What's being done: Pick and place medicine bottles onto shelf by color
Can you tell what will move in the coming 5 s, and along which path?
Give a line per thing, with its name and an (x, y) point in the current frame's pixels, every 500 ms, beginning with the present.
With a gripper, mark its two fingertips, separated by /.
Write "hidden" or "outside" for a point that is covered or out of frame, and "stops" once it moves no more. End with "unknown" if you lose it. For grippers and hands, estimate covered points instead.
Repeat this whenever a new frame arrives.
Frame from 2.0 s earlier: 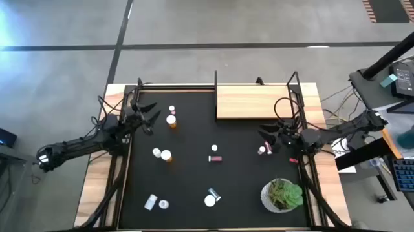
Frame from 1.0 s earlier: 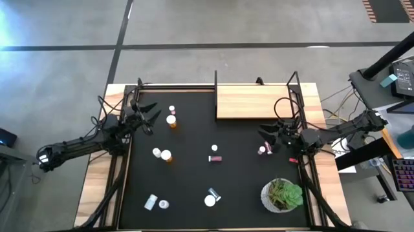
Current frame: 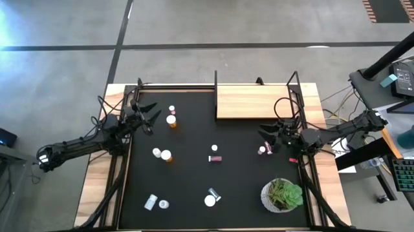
robot's left gripper: (161, 106)/(164, 113) (161, 106)/(164, 113) (161, 106)/(164, 113) (161, 106)/(164, 113) (161, 106)/(164, 113) (159, 103)/(162, 110) (150, 96)/(152, 102) (144, 91)/(147, 96) (137, 87)/(139, 93) (168, 91)/(171, 97) (172, 105)/(177, 110)

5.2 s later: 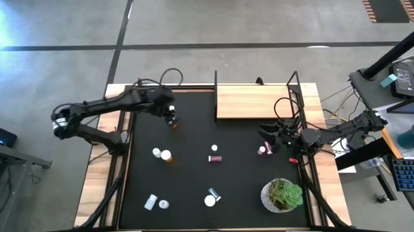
amber pill bottle with white cap: (171, 121) (171, 121) (171, 121) (171, 122) (173, 122) (185, 121) (201, 125) (214, 133) (224, 137) (225, 136) (225, 134)
robot's left gripper: (168, 111)/(174, 116) (165, 116)/(172, 120) (166, 115)/(175, 121) (166, 116)/(175, 122) (168, 118)/(174, 122) (182, 119)/(187, 123) (199, 123)/(203, 128) (214, 129)/(217, 137) (225, 132)/(225, 141) (226, 129)/(225, 137) (226, 129)/(226, 136)

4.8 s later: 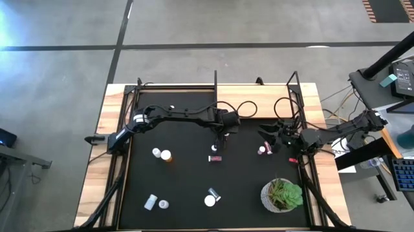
small pink bottle with white cap: (172, 110) (172, 110) (172, 110) (172, 110) (172, 110) (172, 110) (172, 110) (177, 113) (194, 119) (209, 126) (212, 129)
robot's left gripper: (225, 129)/(225, 137) (228, 128)/(228, 138) (226, 112)/(228, 124) (191, 100)/(197, 109) (170, 105)/(178, 111) (168, 106)/(177, 111) (170, 109)/(177, 114) (176, 113)/(180, 116) (193, 118)/(195, 121) (210, 124)/(211, 127) (213, 130)/(214, 134)

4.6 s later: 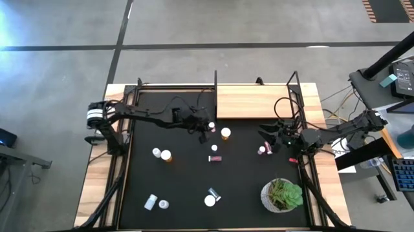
robot's left gripper: (211, 126)/(212, 129) (213, 131)/(214, 134) (212, 132)/(214, 135) (212, 131)/(214, 135) (212, 129)/(215, 134) (213, 122)/(216, 127) (215, 104)/(219, 109) (213, 96)/(217, 101) stops
robot's right gripper: (257, 132)/(259, 127) (257, 132)/(258, 127) (257, 132)/(258, 127) (257, 132)/(258, 127) (257, 132)/(258, 127) (257, 132)/(258, 127) (261, 126)/(260, 124) (266, 120)/(262, 121) (264, 118)/(264, 115) (263, 112)/(265, 108) (267, 118)/(274, 117)

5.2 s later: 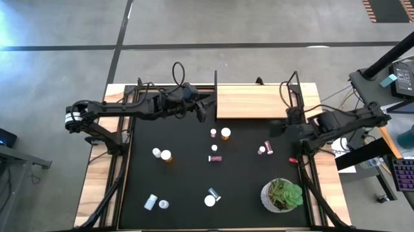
robot's left gripper: (210, 96)/(214, 101) (209, 99)/(212, 105) (205, 97)/(208, 102) (204, 98)/(207, 103) (203, 98)/(207, 103) (203, 98)/(207, 103) (203, 98)/(207, 103) (202, 100)/(206, 105) (202, 98)/(206, 103) (202, 80)/(206, 85) (198, 68)/(202, 73)
robot's right gripper: (265, 128)/(272, 127) (259, 144)/(267, 141) (258, 149)/(266, 146) (259, 149)/(267, 145) (259, 149)/(266, 145) (258, 152)/(263, 150) (259, 153)/(263, 151) (256, 139)/(260, 137) (263, 113)/(265, 110) (273, 103)/(275, 99) (273, 102)/(274, 98)

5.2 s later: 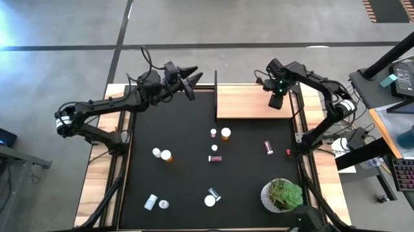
robot's left gripper: (198, 68)/(202, 73) (197, 66)/(201, 71) (196, 65)/(200, 70) (196, 65)/(200, 70) (193, 62)/(198, 66) (191, 58)/(196, 63) stops
robot's right gripper: (275, 100)/(276, 97) (275, 96)/(276, 93) (274, 95)/(276, 92) (272, 93)/(274, 90) (271, 91)/(273, 88) (275, 95)/(277, 92) stops

